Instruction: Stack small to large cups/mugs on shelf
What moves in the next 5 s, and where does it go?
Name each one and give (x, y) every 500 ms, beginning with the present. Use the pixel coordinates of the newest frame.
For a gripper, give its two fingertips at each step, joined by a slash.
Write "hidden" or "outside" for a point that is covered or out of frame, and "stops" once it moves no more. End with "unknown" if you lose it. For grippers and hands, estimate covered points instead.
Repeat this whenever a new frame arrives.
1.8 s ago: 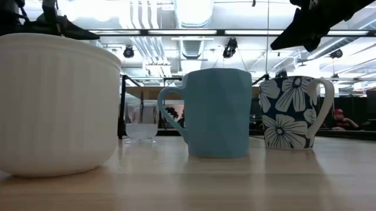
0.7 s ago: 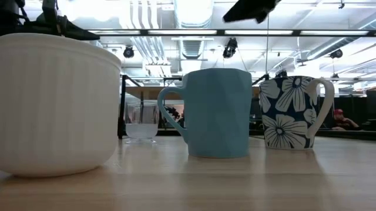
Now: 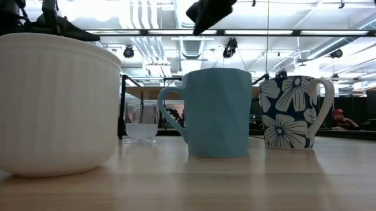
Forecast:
robot's right gripper: (193, 36)/(193, 36) (171, 55)/(171, 55) (156, 61)/(156, 61) (153, 75)/(153, 75) (154, 75)/(153, 75) (154, 90)/(152, 90) (156, 94)/(153, 94) (154, 98)/(151, 98) (149, 103)/(147, 103) (150, 108)/(147, 107) (149, 111)/(147, 111)

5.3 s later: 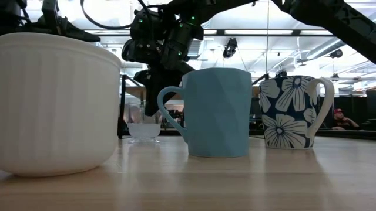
small clear glass cup: (145, 122) (146, 120) (149, 112) (151, 95) (155, 79) (159, 63) (159, 50) (170, 50) (189, 59) (208, 62) (216, 63)
robot's right gripper: (149, 114)/(148, 113) (149, 114)/(149, 114) (156, 107)/(156, 107) (157, 87)/(157, 87) (165, 74)/(165, 74) (163, 57)/(163, 57) (159, 39)/(159, 39) (173, 41)/(173, 41) (192, 54)/(192, 54) (209, 59)/(209, 59) (223, 55)/(223, 55)

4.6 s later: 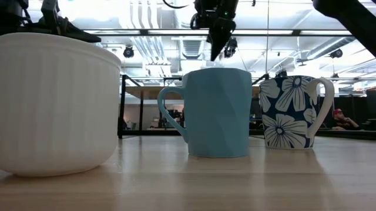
small clear glass cup: (212, 63) (217, 64) (222, 65) (224, 71) (224, 77) (225, 79) stops
robot's right gripper: (214, 58)/(214, 58) (223, 55)/(223, 55) (224, 57)/(224, 57) (222, 66)/(222, 66) (222, 71)/(222, 71) (224, 73)/(224, 73) (224, 75)/(225, 76) (225, 72)/(225, 74) (223, 54)/(224, 55) (226, 5)/(226, 7) outside

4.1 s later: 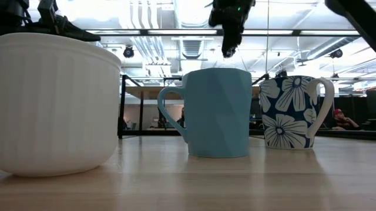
robot's left gripper: (102, 40)/(101, 29) (102, 40)/(101, 29) (102, 40)/(101, 29) (102, 40)/(101, 29) (102, 39)/(100, 28) (100, 34)/(96, 22) (98, 23)/(92, 12) (97, 23)/(91, 12) (97, 31)/(91, 21) stops
robot's right gripper: (224, 48)/(224, 49) outside outside outside outside outside (240, 2)/(240, 2) (218, 26)/(218, 26) (209, 18)/(209, 18) (193, 64)/(193, 64) (179, 83)/(179, 83)

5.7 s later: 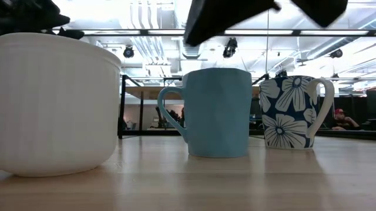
robot's left gripper: (83, 24)/(72, 11) (82, 25)/(71, 12) (92, 36)/(84, 26) (92, 37)/(84, 26) (92, 37)/(84, 26) (88, 59)/(82, 47) (84, 63)/(78, 50) (74, 73)/(73, 57) (66, 86)/(73, 71) (70, 71)/(78, 55) (91, 62)/(95, 46)
robot's right gripper: (185, 55)/(185, 55) outside (208, 18)/(208, 18) (175, 65)/(175, 65) (166, 72)/(166, 72) (161, 22)/(161, 22) outside outside outside outside outside

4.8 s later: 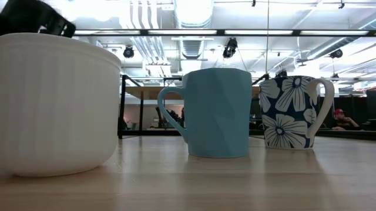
robot's left gripper: (68, 73)/(77, 57) (96, 82)/(99, 69) (82, 84)/(87, 70) (57, 58)/(61, 40) (55, 49)/(55, 39) (44, 48)/(39, 37) (52, 33)/(46, 20) (55, 37)/(48, 23) (40, 52)/(31, 39) (35, 60)/(25, 47) (38, 68)/(29, 54)

